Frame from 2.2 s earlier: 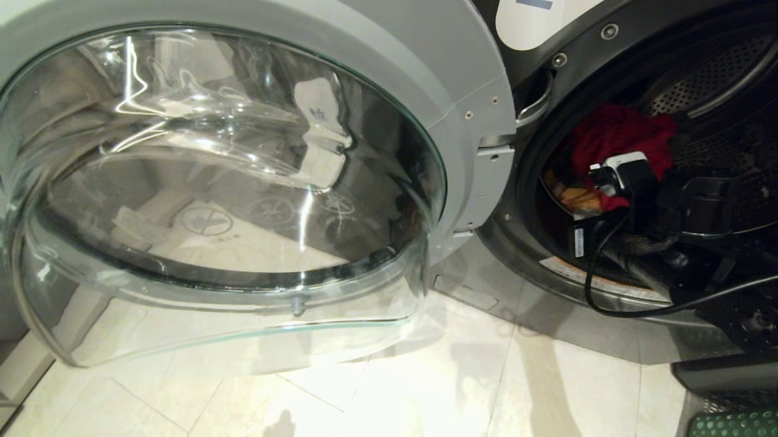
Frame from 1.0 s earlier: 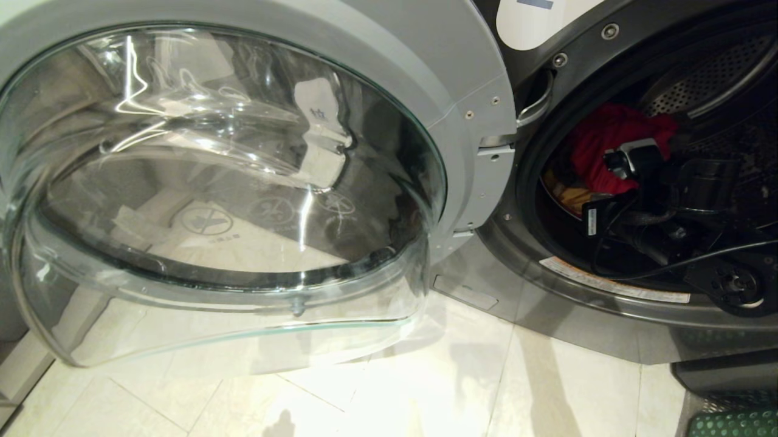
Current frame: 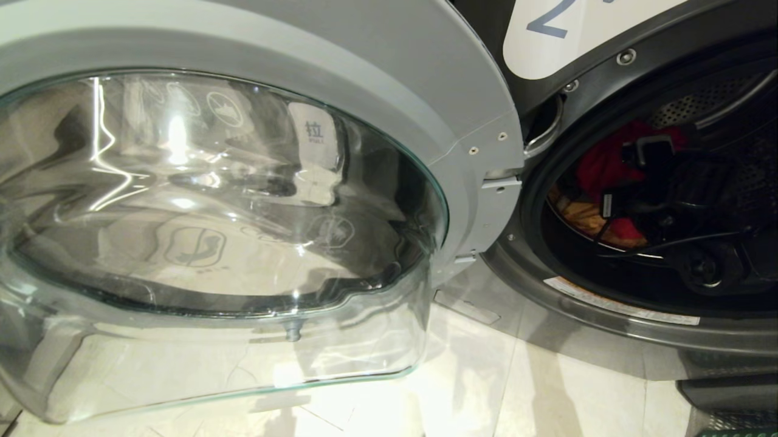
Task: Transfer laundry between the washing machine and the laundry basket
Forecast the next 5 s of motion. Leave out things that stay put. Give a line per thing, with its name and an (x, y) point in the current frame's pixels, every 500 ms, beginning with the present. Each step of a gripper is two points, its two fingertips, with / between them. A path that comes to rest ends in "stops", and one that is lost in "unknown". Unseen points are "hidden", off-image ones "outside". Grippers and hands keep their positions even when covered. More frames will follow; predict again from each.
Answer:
red garment: (622, 180) (622, 180) (622, 180) (622, 179) (620, 175) (616, 170) (613, 168) (611, 168) (611, 170) (611, 177) (611, 184)
yellow garment: (598, 216) (598, 216) (598, 216) (599, 216) (610, 215) (613, 210) (613, 207) (611, 206) (611, 209) (611, 215) (611, 221)
robot's right gripper: (625, 180)/(627, 180) (614, 173)/(654, 171) (616, 164)/(676, 163) (634, 172)/(703, 172) (619, 178)/(681, 181) (609, 180)/(662, 188) (591, 178)/(640, 187) (599, 182)/(626, 188) (605, 182)/(625, 186) (609, 193)/(620, 196) (606, 184)/(619, 187)

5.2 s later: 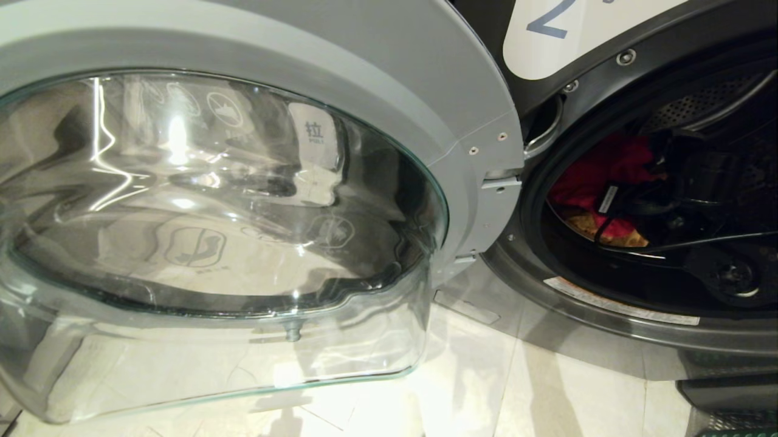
red garment: (611, 187) (637, 213) (663, 239) (680, 251) (697, 260) (705, 280) (704, 290) (692, 293) (662, 294) (667, 287) (683, 281)
yellow garment: (611, 223) (652, 264) (693, 304) (692, 332) (684, 358) (684, 379) (673, 391) (655, 391) (665, 391) (684, 389) (690, 384)
grey denim shorts: hidden hidden hidden hidden (638, 202) (638, 197) (638, 191) (593, 178) (475, 161) (397, 155) (377, 155)
robot's right gripper: (616, 183)/(629, 186) (647, 192)/(663, 195) (714, 238)/(734, 239) outside outside outside outside outside outside outside/(708, 181) outside

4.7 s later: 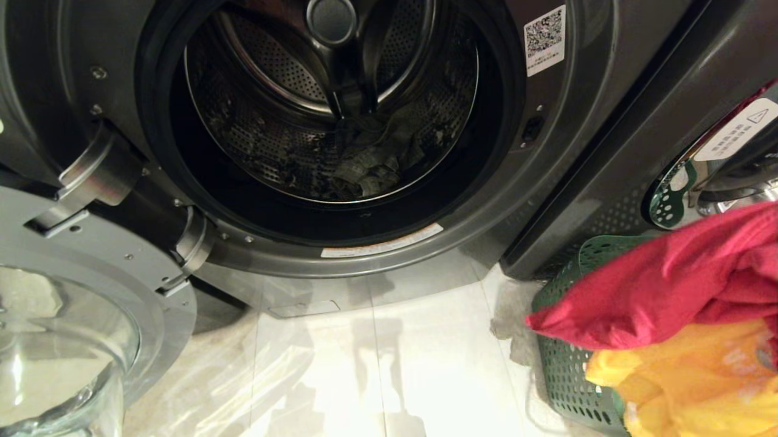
red garment: (681, 279) (686, 283) (691, 286) (693, 306) (676, 327) (634, 330) (592, 333) (609, 348) (663, 402) (674, 410) (675, 410)
yellow garment: (687, 382) (693, 386) (700, 389) (695, 395) (675, 396) (646, 390) (617, 384) (633, 398) hidden hidden hidden
grey denim shorts: (377, 155) (377, 155) (377, 155) (377, 155) (377, 155) (377, 155) (377, 155) (398, 153) (507, 161) (524, 164) (524, 164)
robot's right gripper: outside outside outside outside outside (777, 269)/outside outside (765, 254)/(769, 254) (763, 258)/(766, 257) (745, 273)/(748, 273) (723, 281)/(726, 280)

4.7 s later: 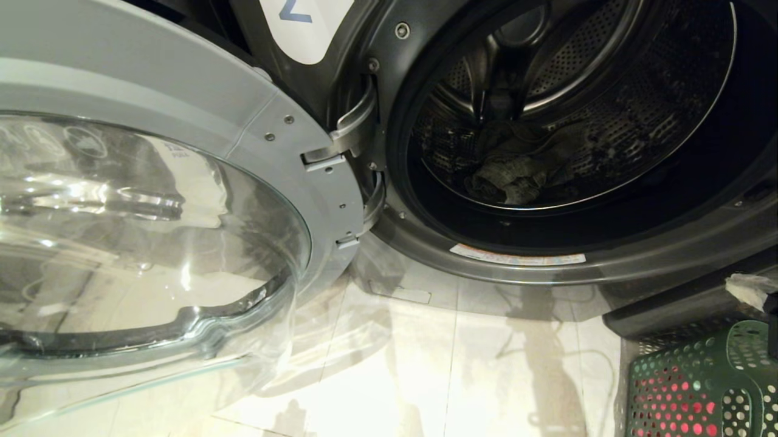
grey denim shorts: (524, 164) (524, 164) (524, 164) (524, 165) (529, 183) stops
robot's right gripper: (734, 278)/(738, 277) (712, 283)/(715, 282) (700, 286)/(703, 284) (642, 297)/(644, 295) (624, 298)/(626, 296) (620, 303)/(622, 301) (561, 266)/(563, 265) (533, 219)/(560, 210) (509, 212)/(554, 204) (502, 214)/(554, 213) (491, 212)/(541, 212)

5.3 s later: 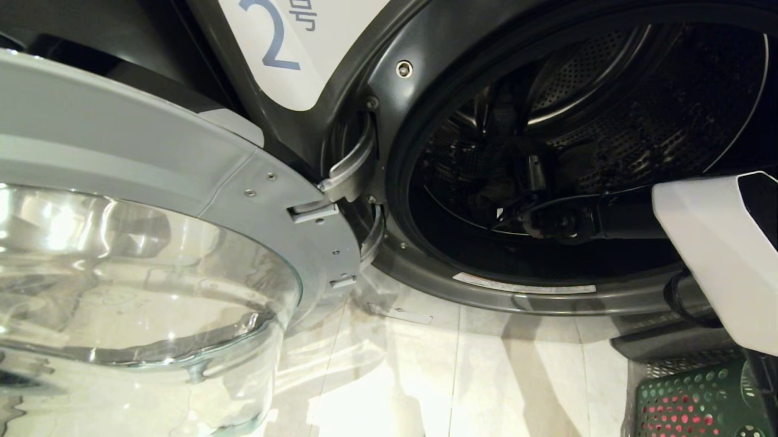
grey denim shorts: (529, 183) (528, 183) (523, 178) (521, 179) (539, 194) (594, 252) (651, 307) (659, 334) (653, 340) (638, 339) (638, 346)
robot's right gripper: (497, 205)/(544, 206) (521, 203)/(524, 203) (514, 186)/(517, 186) (513, 202)/(517, 202) (565, 210)/(569, 209) (665, 244)/(671, 242) (764, 282)/(769, 279) (762, 282)/(766, 279) (746, 263)/(752, 260) (745, 258)/(750, 254) (739, 260)/(744, 256)

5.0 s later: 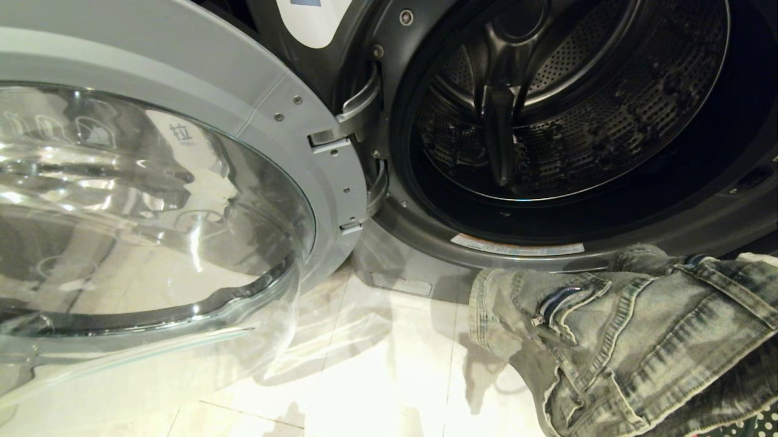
yellow garment: hidden hidden (671, 429) hidden hidden hidden hidden (528, 341) stops
grey denim shorts: (638, 346) (640, 349) (614, 344) (626, 339) (600, 332) (583, 317) (568, 303) (558, 297) (531, 289) (513, 291) (513, 291)
robot's right gripper: (739, 260)/(744, 256) (731, 263)/(736, 259) (726, 262)/(731, 259) (727, 260)/(732, 257) (744, 204)/(750, 201) (724, 95)/(731, 94) (641, 241)/(646, 240) (617, 208)/(622, 208) (583, 206)/(609, 207) (576, 191)/(629, 187) (617, 240)/(691, 228)

